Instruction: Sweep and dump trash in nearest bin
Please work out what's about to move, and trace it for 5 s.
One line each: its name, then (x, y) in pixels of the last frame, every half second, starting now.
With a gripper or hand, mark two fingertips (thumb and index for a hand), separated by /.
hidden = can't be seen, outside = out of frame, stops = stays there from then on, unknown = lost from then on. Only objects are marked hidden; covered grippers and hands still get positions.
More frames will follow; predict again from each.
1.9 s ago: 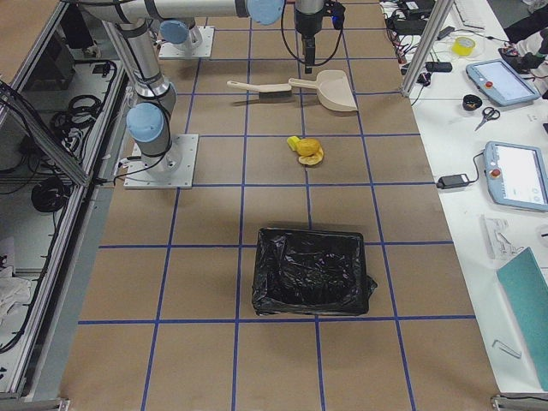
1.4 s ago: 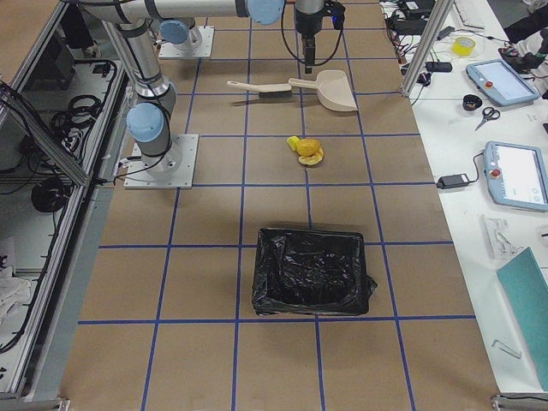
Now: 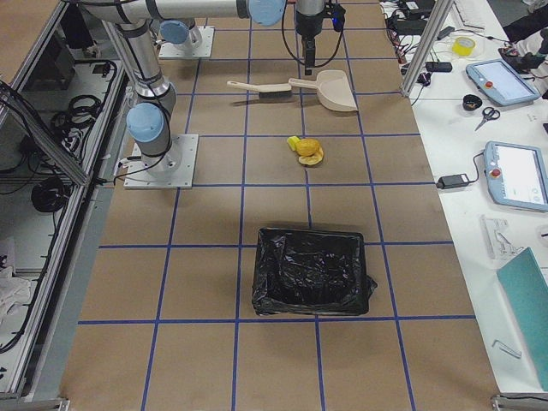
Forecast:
robot's left gripper: outside outside outside (267, 1)/(264, 11) (257, 25)/(254, 36) (251, 37)/(247, 48) (247, 40)/(245, 52) (243, 46)/(241, 59) (239, 52)/(237, 65) (238, 58)/(236, 72) (237, 62)/(236, 76)
robot's right gripper: (306, 57)/(308, 75) (307, 57)/(309, 74) (315, 68)/(316, 86) (321, 104)/(317, 123) (307, 153)/(299, 174) (304, 187)/(299, 209) (304, 190)/(299, 212) (304, 191)/(299, 213) (306, 199)/(302, 221) (315, 180)/(315, 203) (330, 125)/(336, 145)

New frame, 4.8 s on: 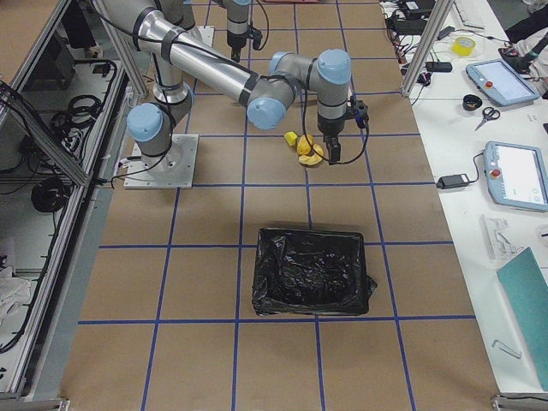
beige dustpan: (332, 90) (332, 90) (332, 90) (332, 90) (332, 90) (332, 90) (333, 94) (334, 98) (333, 109) (326, 137) (319, 163)
beige hand brush with black bristles: (265, 89) (265, 89) (265, 89) (264, 84) (263, 77) (262, 71) (270, 55) (281, 36) (291, 25) (299, 37) (301, 54)
robot's left gripper: (238, 60)/(236, 74) (239, 68)/(237, 82) (240, 75)/(238, 87) (239, 82)/(238, 86) (238, 77)/(237, 81) (234, 65)/(234, 69) (240, 50)/(240, 55) (257, 28)/(257, 32) (271, 19)/(272, 23) (279, 32)/(281, 35) (275, 55)/(277, 59)
robot's right gripper: (327, 143)/(332, 164) (334, 97)/(341, 116) (328, 75)/(336, 94) (315, 69)/(321, 87) (305, 75)/(309, 91) (302, 80)/(304, 91) (303, 85)/(304, 90) (307, 85)/(309, 91) (303, 104)/(307, 110) (301, 142)/(308, 147) (306, 179)/(314, 183)

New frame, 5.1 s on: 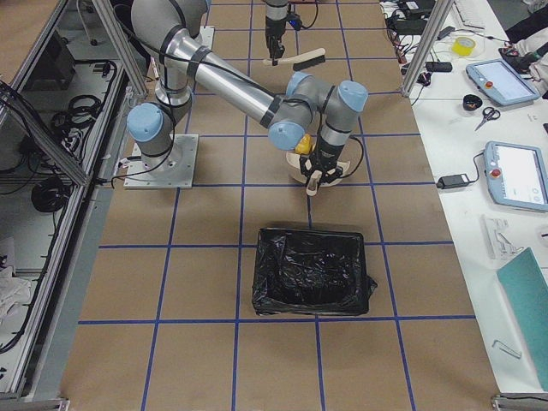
beige dustpan: (317, 169) (310, 180) (304, 190) stops
beige hand brush with black bristles: (300, 60) (293, 75) (286, 89) (281, 98) (276, 107) (271, 114) (269, 116) hidden hidden (293, 143) (293, 155)
yellow-green sponge: hidden hidden hidden hidden hidden hidden hidden hidden hidden (303, 154) (304, 167)
curved croissant: hidden hidden (313, 157) (313, 157) (313, 157) (313, 157) (313, 157) (313, 157) (313, 159) (314, 164) (321, 174)
human hand: outside outside (12, 11)/(18, 16) (7, 18)/(11, 25) (3, 26)/(5, 33) (1, 25)/(3, 33) (1, 21)/(3, 29) outside outside outside outside
robot's left gripper: (273, 62)/(275, 65) (268, 79)/(270, 82) (259, 92)/(261, 95) (254, 99)/(256, 103) (248, 107)/(251, 110) (243, 114)/(245, 118) (241, 120)/(244, 123) (245, 124)/(247, 128) (254, 130)/(255, 134) (268, 140)/(269, 144) (276, 150)/(275, 153)
robot's right gripper: (307, 188)/(316, 191) (312, 204)/(321, 205) (311, 208)/(320, 209) (308, 210)/(317, 212) stops

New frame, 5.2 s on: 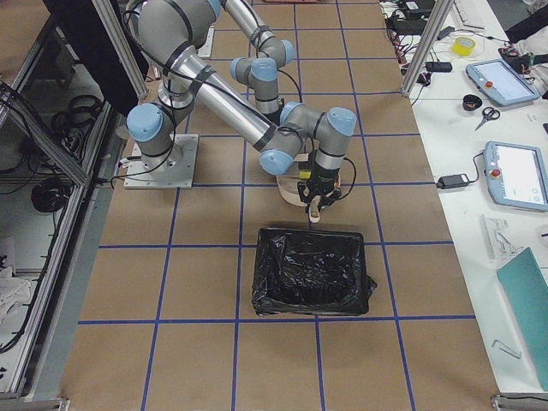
beige hand brush with black bristles: (293, 161) (290, 163) (285, 158) (280, 147) (298, 136) (303, 138) (306, 142) (306, 149) (300, 159) (293, 165) (291, 165)
yellow-green sponge: (305, 174) (305, 176) (305, 177) (304, 176) (304, 176) (304, 176) (304, 176) (304, 176) (303, 176) (300, 180) (298, 183)
robot's left gripper: (274, 154)/(273, 158) (267, 157)/(267, 160) (262, 154)/(262, 157) (256, 140)/(257, 144) (271, 133)/(272, 137) (279, 134)/(282, 138) (283, 140)/(286, 143) (286, 144)/(288, 148) (286, 152)/(287, 155) (272, 160)/(272, 164) (269, 160)/(268, 164)

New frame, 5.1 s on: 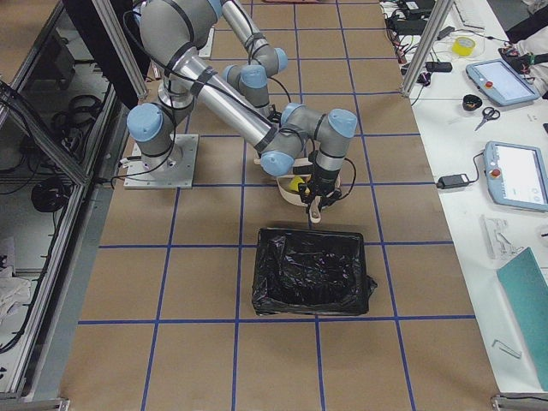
beige dustpan: (308, 191) (310, 189) (312, 187) (314, 187) (315, 192) (316, 197) (310, 220) (300, 249) (291, 277) (297, 273) (303, 268)
beige hand brush with black bristles: (290, 165) (297, 148) (304, 130) (307, 113) (296, 99) (286, 85) (281, 81) (277, 81) (273, 81) (271, 83) (269, 85)
yellow-green sponge: (297, 183) (299, 181) (301, 179) (303, 178) (304, 182) (304, 185) (305, 212) (307, 248) (308, 283) hidden hidden
curved croissant: (325, 182) (327, 182) (328, 181) (330, 183) (333, 191) (335, 200) (325, 225) (311, 255) (297, 285) hidden hidden
robot's left gripper: (268, 160)/(267, 164) (265, 153)/(265, 157) (271, 136)/(271, 141) (282, 103)/(282, 107) (273, 82)/(272, 86) (259, 70)/(258, 74) (249, 66)/(248, 69) (248, 67)/(248, 71) (248, 70)/(247, 74) stops
robot's right gripper: (307, 212)/(316, 214) (308, 211)/(317, 212) (310, 210)/(319, 211) (308, 211)/(317, 213) (311, 211)/(321, 213) (298, 228)/(308, 232) (274, 261)/(285, 267) (249, 297)/(259, 305) (249, 297)/(260, 306) (241, 300)/(251, 309) (250, 291)/(261, 300)

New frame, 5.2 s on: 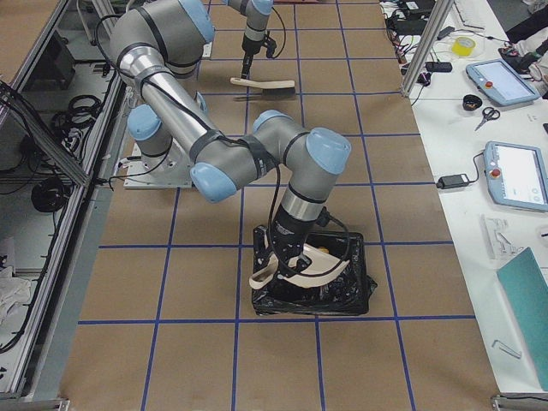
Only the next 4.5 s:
beige dustpan: (307, 265) (335, 211) (364, 157) (361, 121) (351, 91) (341, 87) (332, 88) stops
robot's left gripper: (247, 68)/(245, 76) (253, 61)/(250, 73) (278, 29)/(276, 42) outside outside outside outside stops
robot's right gripper: (263, 274)/(274, 282) (300, 221)/(309, 228) (327, 159)/(332, 166) (328, 114)/(330, 121) (320, 86)/(321, 92) (308, 75)/(309, 81) (302, 78)/(302, 84) (301, 79)/(301, 84) (302, 79)/(302, 85) (308, 70)/(309, 84)

